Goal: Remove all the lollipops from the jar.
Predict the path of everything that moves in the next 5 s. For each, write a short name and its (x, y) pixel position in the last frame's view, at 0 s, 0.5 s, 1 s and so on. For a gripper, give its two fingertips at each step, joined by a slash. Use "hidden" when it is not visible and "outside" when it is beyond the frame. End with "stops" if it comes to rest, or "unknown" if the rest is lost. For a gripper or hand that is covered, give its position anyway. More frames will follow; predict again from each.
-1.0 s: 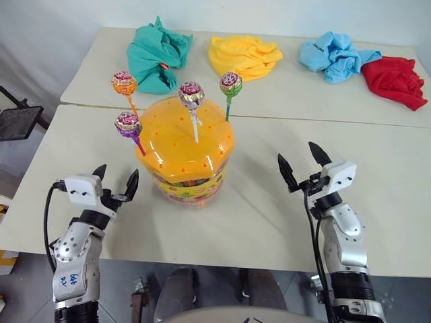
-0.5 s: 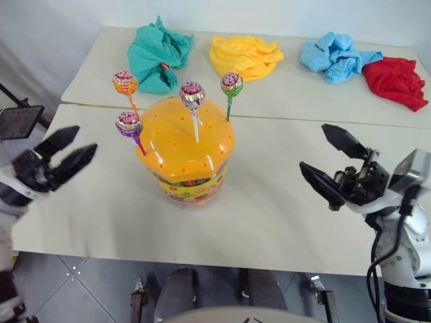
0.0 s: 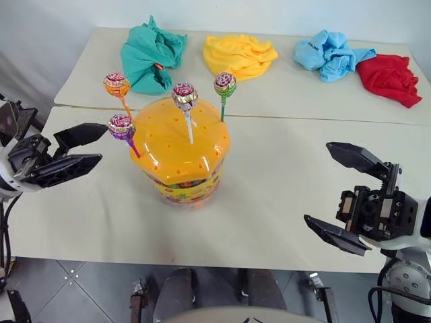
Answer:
purple lollipop: (124, 133) (127, 131) (129, 130) (103, 142) (63, 164) (74, 178) (106, 178) (116, 171) (119, 168) (121, 167) (116, 169)
orange lollipop: (119, 90) (122, 89) (124, 89) (121, 92) (118, 97) (122, 96) (125, 96) (120, 91) (91, 110) (53, 201) (70, 197)
green lollipop: (225, 91) (228, 91) (230, 90) (229, 90) (226, 91) (229, 91) (233, 91) (233, 90) (233, 90) (234, 90) (226, 90)
white-stick lollipop: (186, 105) (189, 104) (191, 104) (191, 105) (189, 107) (195, 106) (198, 106) (195, 106) (195, 106) (197, 106) (189, 107)
left gripper: (108, 127)/(102, 156) (124, 133)/(118, 161) (144, 134)/(142, 156) (126, 148)/(126, 156) (83, 168)/(85, 171) (79, 153)/(81, 161) (87, 108)/(92, 126) (127, 101)/(130, 110) (117, 119)/(120, 122) (69, 205)/(71, 207) (86, 179)/(88, 188)
right gripper: (304, 216)/(326, 145) (302, 223)/(323, 151) (299, 223)/(320, 155) (288, 225)/(300, 159) (277, 226)/(274, 168) (283, 204)/(284, 143) (298, 167)/(313, 98) (291, 161)/(309, 92) (278, 178)/(290, 115) (264, 215)/(259, 164) (244, 177)/(244, 138)

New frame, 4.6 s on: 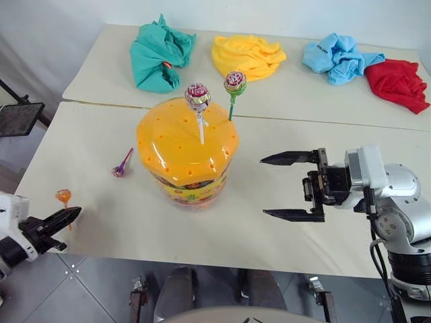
purple lollipop: (121, 166) (114, 169) (108, 172) (108, 172) (107, 172) (107, 172) (109, 172) (109, 173) (106, 174) (108, 174) (110, 173)
orange lollipop: (65, 203) (71, 195) (77, 187) (79, 185) (79, 185) (79, 185) (82, 184) (81, 185) (77, 187) (80, 187) (81, 186)
green lollipop: (234, 90) (224, 90) (214, 90) (213, 90) (215, 92) (222, 79) (268, 54) (333, 172) (332, 187) (338, 191) (340, 193)
white-stick lollipop: (198, 106) (187, 107) (177, 108) (177, 110) (177, 109) (176, 109) (180, 110) (177, 110) (170, 112) (208, 108) (252, 102)
left gripper: (79, 207)/(82, 209) (88, 171)/(90, 183) (97, 136)/(98, 158) (89, 138)/(90, 162) (86, 141)/(87, 164) (84, 136)/(85, 160) (83, 131)/(82, 159) (95, 157)/(99, 186) (83, 162)/(86, 188) (84, 161)/(87, 189) (93, 163)/(97, 193)
right gripper: (263, 211)/(260, 161) (240, 168)/(240, 132) (217, 126)/(221, 103) (210, 108)/(212, 101) (213, 114)/(216, 99) (216, 100)/(219, 93) (261, 74)/(263, 70) (326, 170)/(328, 164) (287, 143)/(291, 117) (273, 135)/(274, 109) (281, 128)/(282, 113)

